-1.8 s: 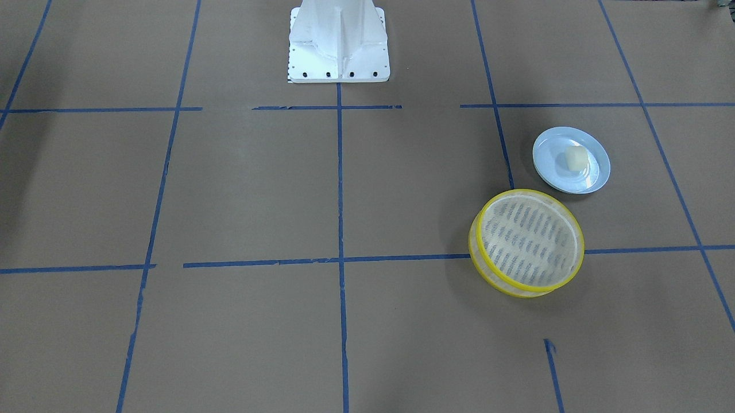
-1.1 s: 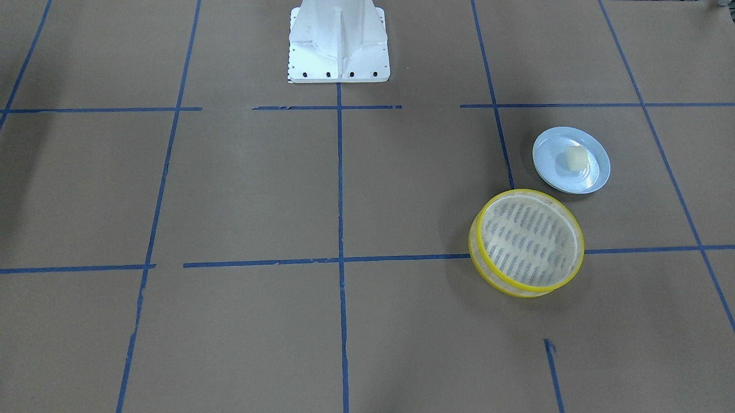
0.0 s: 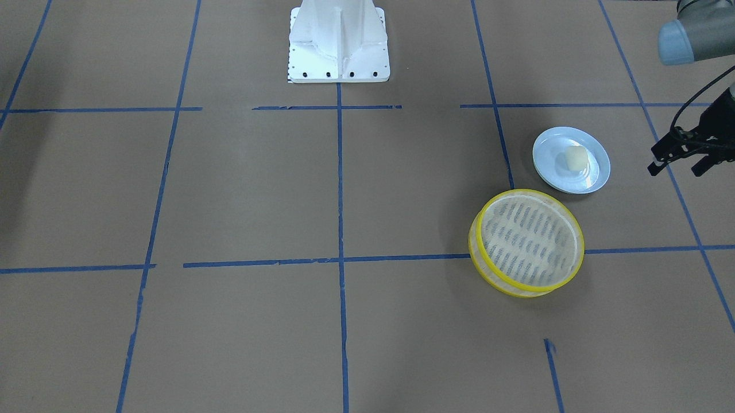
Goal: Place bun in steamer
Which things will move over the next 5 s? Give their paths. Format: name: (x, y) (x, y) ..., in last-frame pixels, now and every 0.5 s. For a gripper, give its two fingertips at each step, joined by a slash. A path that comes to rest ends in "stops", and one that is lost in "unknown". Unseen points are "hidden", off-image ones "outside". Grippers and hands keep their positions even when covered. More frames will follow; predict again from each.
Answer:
white bun: (577, 158) (577, 158) (577, 158) (577, 158) (577, 158) (577, 158) (577, 158) (569, 169) (560, 182) (551, 201) (542, 221)
robot's left gripper: (694, 173)/(654, 172) (632, 164)/(596, 163) (600, 155)/(568, 155) (593, 156)/(563, 156) (588, 158)/(561, 158) (585, 159)/(561, 160) (578, 160)/(565, 160) (571, 157)/(563, 157) (561, 179)/(551, 179) (553, 218)/(541, 218) (550, 238)/(537, 238)

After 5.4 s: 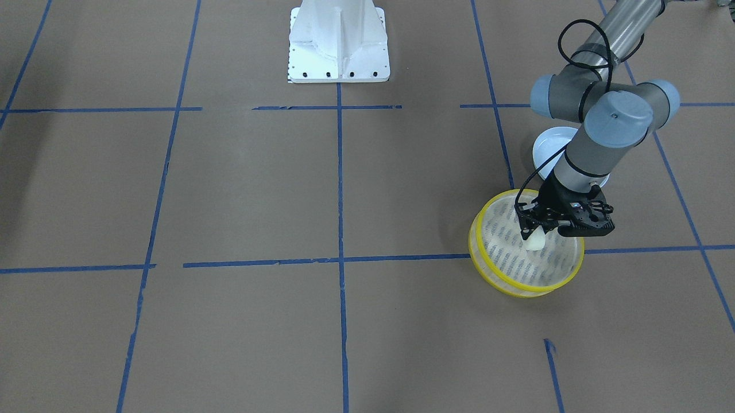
robot's left gripper: (537, 236)/(525, 237) (531, 234)/(517, 234) (530, 233)/(516, 234) (534, 232)/(510, 233) (573, 235)/(532, 235) (716, 218)/(665, 214) outside outside outside outside outside

